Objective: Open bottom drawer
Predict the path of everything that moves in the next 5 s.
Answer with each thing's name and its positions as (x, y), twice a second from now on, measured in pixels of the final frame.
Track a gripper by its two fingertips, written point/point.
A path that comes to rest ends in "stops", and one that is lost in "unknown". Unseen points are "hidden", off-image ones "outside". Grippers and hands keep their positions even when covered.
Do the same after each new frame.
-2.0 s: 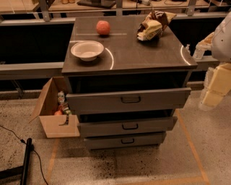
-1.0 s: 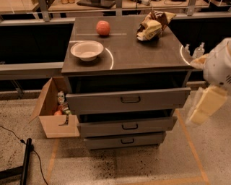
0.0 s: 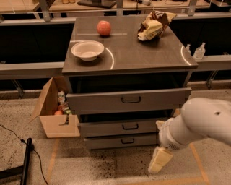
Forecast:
white gripper with yellowish fingers: (157, 122)/(151, 171) (158, 127)/(150, 174) (160, 131)/(152, 178) (164, 141)/(160, 181) (167, 151)/(168, 184) (162, 150)/(164, 184) (162, 151)/(164, 184) (155, 147)/(157, 183) (150, 144)/(154, 177) (145, 143)/(150, 175) (144, 140)/(147, 171)

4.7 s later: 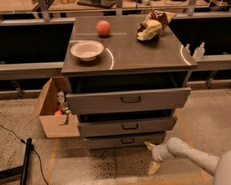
gray drawer with black handle: (125, 141) (125, 141) (125, 141) (125, 141) (125, 141) (125, 141) (125, 141) (125, 143) (125, 145) (125, 146) (125, 147)
white gripper with yellowish fingers: (145, 142)/(149, 174) (143, 139)/(146, 170) (142, 136)/(144, 166) (141, 133)/(142, 162) (141, 133)/(141, 159) (139, 133)/(139, 156) (137, 134)/(137, 151) (136, 136)/(136, 146) (137, 138)/(138, 150) (138, 138)/(140, 157) (139, 137)/(142, 163)

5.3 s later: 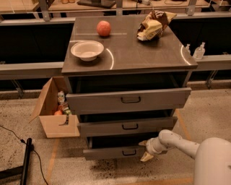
white gripper with yellowish fingers: (139, 144)/(141, 160) (140, 148)/(141, 154) (140, 146)/(141, 148) (139, 144)/(140, 146) (139, 142)/(139, 145) (138, 142)/(138, 144) (136, 142)/(137, 144) stops

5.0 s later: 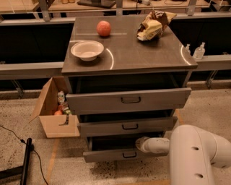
gray drawer with black handle: (126, 148) (126, 149) (126, 151) (126, 151) (126, 151) (126, 151) (126, 151) (126, 151) (126, 151) (126, 153) (126, 155)
white gripper with yellowish fingers: (136, 143)/(137, 146) (137, 147)/(137, 149) (136, 151)/(137, 153) (136, 151)/(137, 154) (135, 150)/(136, 152) (135, 148)/(136, 150) (134, 146)/(135, 148) (134, 146)/(135, 148) (134, 148)/(135, 150) (134, 153)/(136, 155) (135, 158)/(136, 159)

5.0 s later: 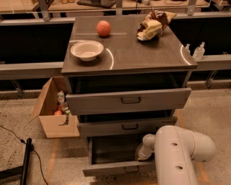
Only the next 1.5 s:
gray drawer with black handle: (126, 155) (127, 158) (128, 162) (129, 165)
white gripper with yellowish fingers: (135, 158)/(136, 159) (136, 165)/(137, 167) (138, 174)/(139, 176) (138, 180)/(140, 181)

